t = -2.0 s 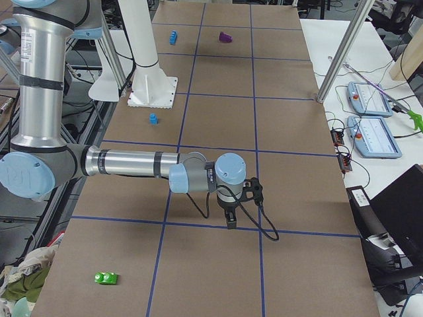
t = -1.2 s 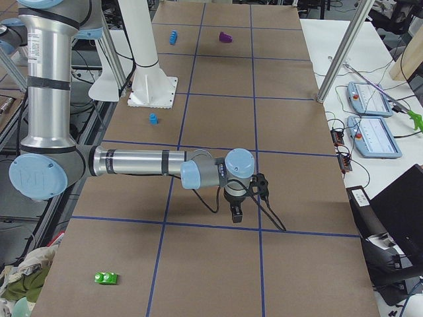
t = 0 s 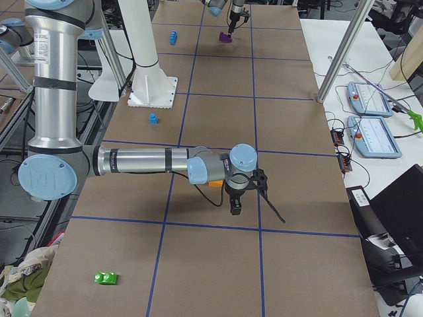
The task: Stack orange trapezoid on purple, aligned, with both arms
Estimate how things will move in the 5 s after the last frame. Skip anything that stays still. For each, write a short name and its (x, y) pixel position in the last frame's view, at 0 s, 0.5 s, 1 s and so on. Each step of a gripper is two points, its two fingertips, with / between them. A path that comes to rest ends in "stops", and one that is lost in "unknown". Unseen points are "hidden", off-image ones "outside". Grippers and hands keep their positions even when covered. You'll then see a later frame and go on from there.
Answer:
purple trapezoid block: (225, 38) (226, 38) (227, 38) (228, 38) (232, 60) (234, 79) (233, 89) (232, 91) stops
robot's left gripper: (231, 33)/(228, 38) (225, 36)/(222, 40) (220, 35)/(218, 38) (222, 36)/(221, 38) (226, 52)/(226, 54) (227, 79)/(227, 82) (225, 87)/(225, 90) (224, 89)/(224, 92) (223, 90)/(223, 93) (222, 89)/(222, 95) (227, 84)/(226, 92)
robot's right gripper: (230, 190)/(233, 211) (229, 190)/(232, 210) (228, 189)/(231, 209) (228, 188)/(232, 208) (230, 186)/(234, 206) (230, 186)/(234, 205) (230, 186)/(234, 206) (230, 186)/(234, 206) (230, 186)/(234, 206) (230, 185)/(234, 205) (229, 177)/(232, 195)

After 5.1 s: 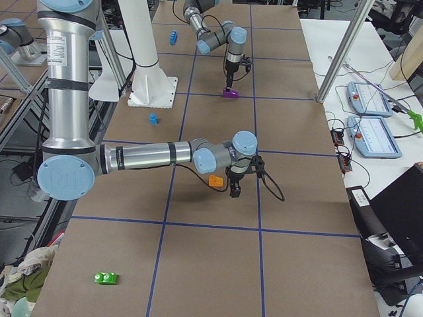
orange trapezoid block: (215, 182) (215, 182) (215, 182) (218, 172) (222, 154) (226, 136) (222, 104) (222, 91) (224, 89) (227, 86) (229, 86)
robot's left gripper: (227, 83)/(227, 92) (228, 82)/(227, 91) (228, 82)/(227, 91) (228, 82)/(227, 91) (228, 82)/(228, 91) (229, 75)/(228, 83) (229, 64)/(227, 71) (230, 59)/(227, 65) stops
robot's right gripper: (229, 175)/(232, 194) (224, 171)/(225, 188) (216, 172)/(217, 189) (213, 175)/(214, 190) (213, 174)/(214, 180) (223, 140)/(223, 145) (219, 100)/(218, 105) (218, 84)/(217, 88) (221, 85)/(220, 89) (223, 86)/(223, 90) (226, 86)/(226, 89)

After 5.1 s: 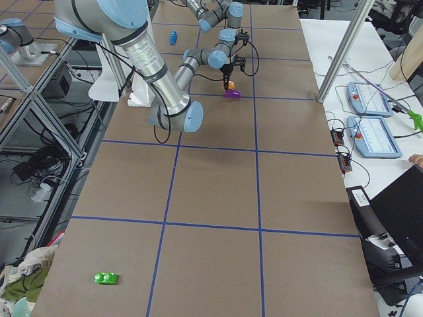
robot's left gripper: (230, 58)/(226, 64) (229, 58)/(226, 65) (229, 58)/(226, 65) (229, 58)/(226, 65) (229, 58)/(226, 65) (229, 58)/(226, 65) (229, 58)/(226, 65) (229, 58)/(226, 65) (229, 57)/(226, 64) (231, 45)/(228, 51) (237, 21)/(232, 26)
robot's right gripper: (226, 86)/(226, 89) (226, 87)/(226, 91) (226, 89)/(226, 92) (226, 90)/(226, 93) (226, 89)/(226, 93) (226, 89)/(225, 92) (226, 89)/(225, 93) (226, 89)/(225, 93) (229, 82)/(226, 92) (235, 91)/(231, 103) (244, 131)/(244, 146)

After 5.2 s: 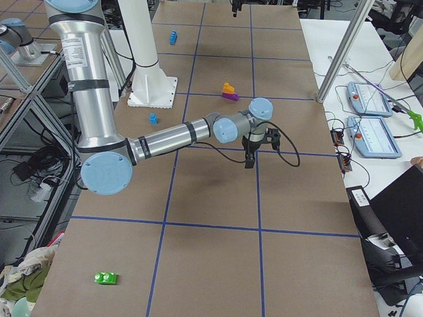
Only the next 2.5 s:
robot's left gripper: (239, 12)/(234, 17) (235, 1)/(231, 6) stops
robot's right gripper: (246, 152)/(247, 169) (234, 196)/(237, 217) (234, 194)/(237, 217) (239, 186)/(243, 208) (237, 186)/(240, 208) (233, 187)/(237, 209)

